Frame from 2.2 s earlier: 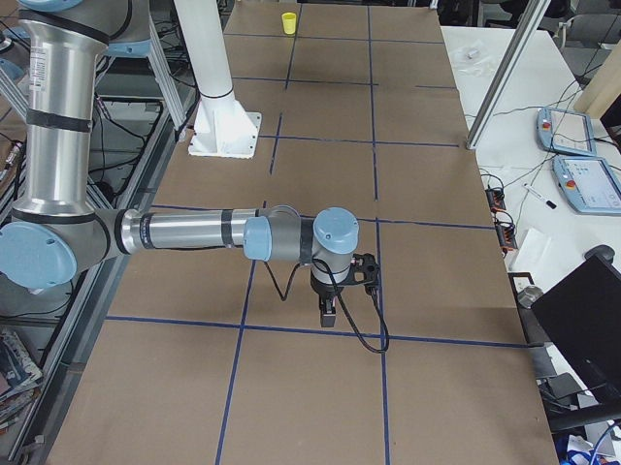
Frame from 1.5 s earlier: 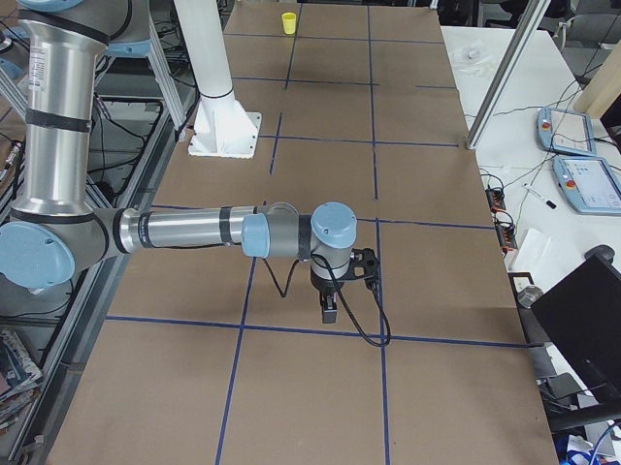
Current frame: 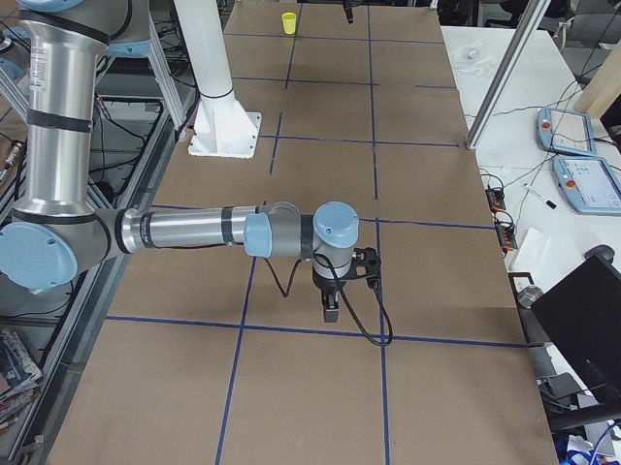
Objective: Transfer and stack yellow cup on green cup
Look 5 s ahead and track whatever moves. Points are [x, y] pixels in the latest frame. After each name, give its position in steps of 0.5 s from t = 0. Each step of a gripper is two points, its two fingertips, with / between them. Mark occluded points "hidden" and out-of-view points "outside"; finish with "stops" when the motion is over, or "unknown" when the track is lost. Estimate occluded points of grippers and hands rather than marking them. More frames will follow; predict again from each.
right gripper: [350, 23]/[351, 21] [334, 25]/[337, 22] [311, 23]/[318, 21] [291, 22]/[302, 21] [285, 24]/[298, 24] [283, 25]/[297, 25] [283, 24]/[296, 24] [283, 23]/[296, 23] [283, 22]/[295, 22] [296, 14]/[307, 15] [308, 6]/[319, 7]

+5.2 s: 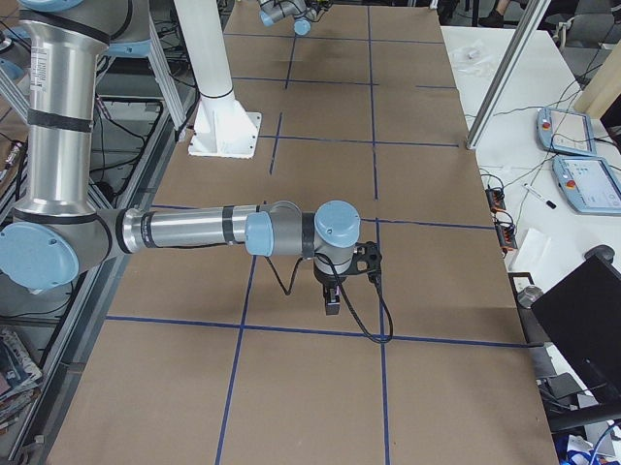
yellow cup: hidden hidden [369, 5] [398, 17] [414, 34] [416, 54] [403, 68] [390, 81] [381, 90] [376, 97] [373, 101]
left gripper: [332, 314]/[332, 309] [331, 315]/[331, 310] [330, 316]/[330, 312] [329, 318]/[329, 313] [331, 316]/[331, 311] [342, 302]/[341, 297] [360, 264]/[360, 259] [375, 223]/[375, 218] [384, 173]/[384, 169] [388, 120]/[388, 115] [388, 102]/[388, 98]
right gripper: [312, 3]/[323, 5] [339, 2]/[348, 5] [366, 5]/[374, 10] [395, 16]/[401, 24] [412, 33]/[417, 41] [415, 53]/[420, 61] [403, 67]/[407, 77] [390, 80]/[394, 90] [383, 89]/[385, 99] [377, 96]/[379, 106] [375, 99]/[377, 109]

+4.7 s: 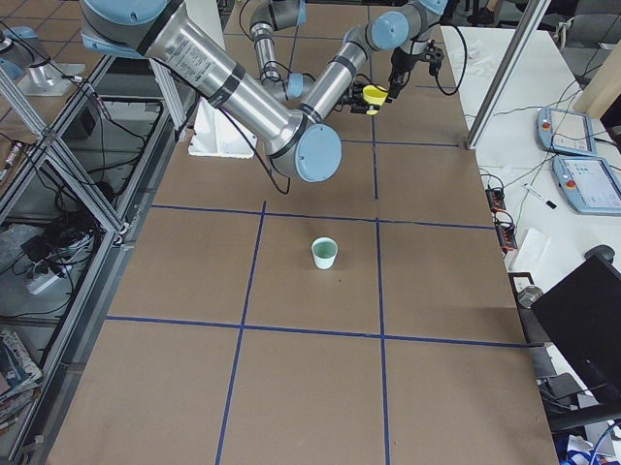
yellow cup: [374, 100] [373, 101] [371, 102] [371, 103] [372, 103] [373, 103] [374, 99] [381, 91] [398, 72] [409, 66] [409, 86]
left gripper: [390, 102]/[390, 97] [386, 103]/[386, 98] [383, 104]/[383, 99] [380, 105]/[380, 100] [377, 107]/[377, 102] [375, 108]/[375, 104] [376, 103]/[376, 100] [382, 93]/[382, 90] [399, 74]/[399, 70] [410, 68]/[410, 64] [410, 89]/[410, 85]
right gripper: [376, 99]/[377, 108] [375, 100]/[377, 109] [374, 100]/[376, 110] [374, 101]/[376, 110] [374, 101]/[376, 110] [374, 101]/[376, 110] [373, 98]/[375, 112] [373, 96]/[375, 113] [375, 95]/[375, 112] [380, 88]/[380, 106] [393, 70]/[392, 88]

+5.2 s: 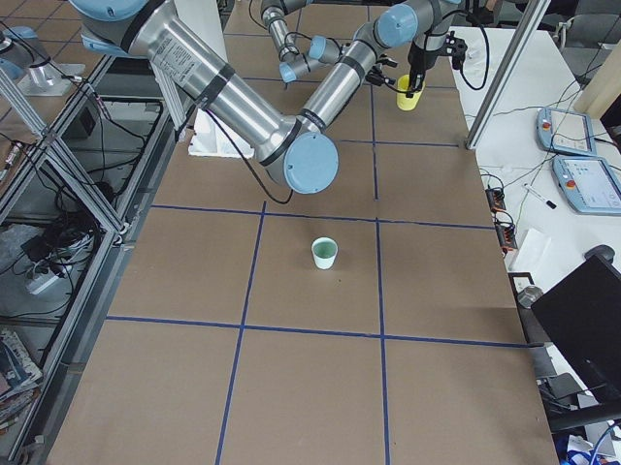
yellow cup: [409, 93] [389, 122] [367, 152] [346, 182] [335, 205] [331, 226] [326, 236] [324, 243] [324, 250] stops
left gripper: [410, 96]/[410, 92] [391, 127]/[391, 123] [370, 157]/[370, 153] [349, 187]/[349, 183] [340, 211]/[339, 207] [337, 233]/[336, 228] [332, 243]/[332, 238] [330, 248]/[329, 242] [327, 259]/[327, 252] [319, 280]/[319, 274] [311, 302]/[311, 296]
right gripper: [397, 64]/[396, 82] [406, 41]/[409, 54] [394, 54]/[395, 60] [381, 68]/[381, 66] [374, 69]/[374, 64] [369, 64]/[369, 59] [368, 62]/[368, 57] [368, 63]/[368, 58] [368, 58]/[368, 53] [369, 43]/[369, 38] [370, 27]/[370, 23]

